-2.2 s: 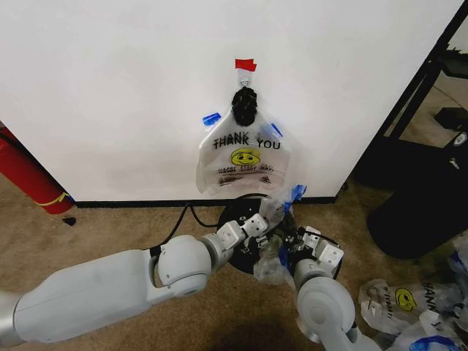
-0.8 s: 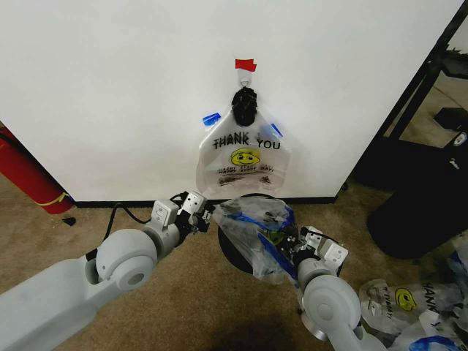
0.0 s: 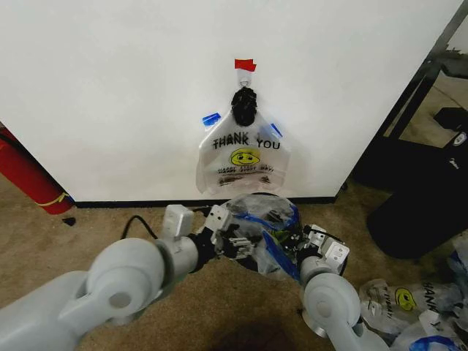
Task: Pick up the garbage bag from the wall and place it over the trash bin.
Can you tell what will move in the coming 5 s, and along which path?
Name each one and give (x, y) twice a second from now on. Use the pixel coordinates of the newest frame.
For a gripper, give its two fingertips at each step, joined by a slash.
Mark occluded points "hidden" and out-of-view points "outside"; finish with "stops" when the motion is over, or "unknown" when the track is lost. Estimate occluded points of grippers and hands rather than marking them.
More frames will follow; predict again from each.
translucent smiley garbage bag with blue handles: (263, 233) (265, 231) (266, 230) (267, 229) (273, 223) (274, 221) (276, 227) (279, 227) (277, 232) (277, 235) (276, 236)
small round black trash bin: (260, 233) (262, 232) (263, 231) (266, 228) (274, 220) (277, 219) (281, 223) (282, 224) (280, 229) stops
robot's left gripper: (237, 226)/(258, 237) (250, 242)/(277, 251) (262, 247)/(272, 250) (262, 251)/(262, 251) (241, 255)/(241, 255) (235, 257)/(235, 257) (223, 251)/(228, 252) (208, 225)/(230, 234) (253, 188)/(271, 219) (275, 205)/(285, 232) (277, 209)/(282, 220)
robot's right gripper: (294, 232)/(293, 232) (295, 231)/(295, 231) (296, 230)/(296, 230) (296, 229)/(296, 229) (306, 222)/(306, 222) (305, 225)/(305, 225) (311, 228)/(311, 228) (310, 229)/(310, 229) (308, 234)/(308, 233) stops

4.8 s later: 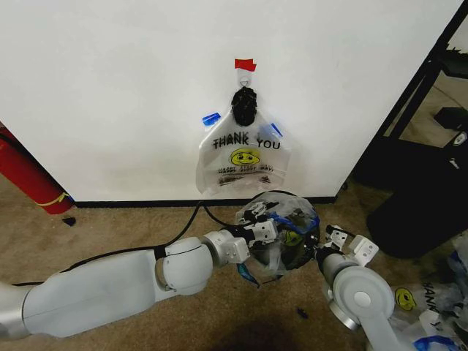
translucent smiley garbage bag with blue handles: (276, 235) (276, 236) (271, 240) (265, 240) (266, 240) (268, 241) (272, 241) (276, 240) (277, 239) stops
small round black trash bin: (279, 232) (278, 233) (272, 241) (266, 245) (268, 243) (269, 241) (273, 241) (277, 240) (278, 239) stops
robot's left gripper: (277, 204)/(284, 222) (283, 218)/(283, 218) (281, 186)/(281, 187) (261, 184)/(261, 184) (235, 191)/(235, 191) (229, 194)/(234, 197) (211, 178)/(232, 188) (249, 210)/(271, 233) (254, 216)/(266, 229) (257, 221)/(257, 221) (239, 210)/(240, 210)
robot's right gripper: (308, 236)/(308, 236) (307, 236)/(307, 236) (300, 242)/(300, 242) (295, 244)/(295, 244) (301, 232)/(300, 232) (301, 233)/(301, 233) (304, 236)/(304, 236) (308, 238)/(308, 238) (309, 237)/(309, 237) stops

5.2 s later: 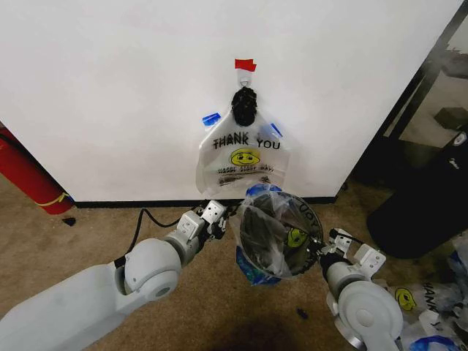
translucent smiley garbage bag with blue handles: (276, 235) (276, 233) (276, 232) (276, 232) (278, 231) (281, 227) (282, 223) (279, 223) (275, 224) stops
small round black trash bin: (280, 235) (281, 234) (282, 233) (283, 233) (287, 232) (288, 228) (287, 225) (284, 226) (281, 227) stops
robot's left gripper: (225, 211)/(225, 211) (226, 216)/(226, 216) (223, 217)/(226, 218) (193, 209)/(210, 217) (195, 217)/(222, 229) (239, 213)/(256, 221) (270, 224)/(270, 224) (288, 222)/(289, 222) (279, 225)/(279, 225) (273, 227)/(273, 227) (270, 229)/(270, 229)
robot's right gripper: (311, 235)/(311, 235) (313, 233)/(312, 233) (313, 233)/(313, 233) (313, 233)/(313, 233) (315, 233)/(315, 233) (320, 225)/(320, 225) (320, 224)/(320, 224) (318, 225)/(318, 225) (314, 225)/(313, 225) (311, 225)/(311, 225) (308, 226)/(308, 226)

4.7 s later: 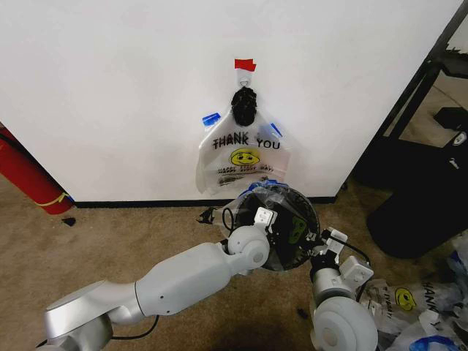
translucent smiley garbage bag with blue handles: (272, 225) (273, 227) (276, 228) (276, 228) (274, 228) (272, 229) (269, 228) (269, 231) (271, 234) stops
small round black trash bin: (278, 227) (278, 230) (281, 230) (281, 230) (280, 230) (278, 232) (275, 233) (274, 234) stops
robot's left gripper: (271, 228)/(271, 228) (270, 228)/(270, 229) (286, 218)/(286, 218) (280, 214)/(280, 214) (280, 213)/(280, 213) (279, 213)/(279, 213) (283, 218)/(283, 219) (285, 225)/(285, 225) (293, 216)/(293, 216) (224, 180)/(224, 180) (224, 201)/(224, 201)
robot's right gripper: (310, 225)/(310, 225) (309, 228)/(309, 228) (313, 230)/(313, 230) (313, 229)/(313, 229) (311, 229)/(311, 229) (311, 228)/(310, 228) (308, 228)/(308, 228) (307, 230)/(307, 230) (306, 236)/(306, 235) (304, 237)/(304, 237) (301, 238)/(301, 238)

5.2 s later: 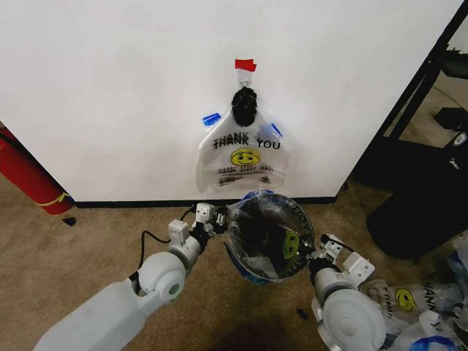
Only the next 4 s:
translucent smiley garbage bag with blue handles: (269, 237) (266, 240) (253, 246) (240, 247) (236, 248) stops
small round black trash bin: (271, 237) (268, 240) (257, 245) (246, 245) (242, 245) stops
robot's left gripper: (228, 208)/(228, 208) (220, 205)/(221, 206) (170, 213)/(186, 214) (123, 221)/(156, 215) (129, 223)/(162, 217) (133, 220)/(167, 215) (139, 221)/(175, 218) (142, 218)/(179, 216) (143, 217)/(180, 215)
robot's right gripper: (302, 238)/(302, 238) (302, 238)/(302, 237) (285, 247)/(285, 247) (272, 244)/(272, 244) (274, 248)/(264, 243) (304, 223)/(279, 217) (358, 223)/(318, 222) (379, 224)/(336, 219) (376, 225)/(333, 220)

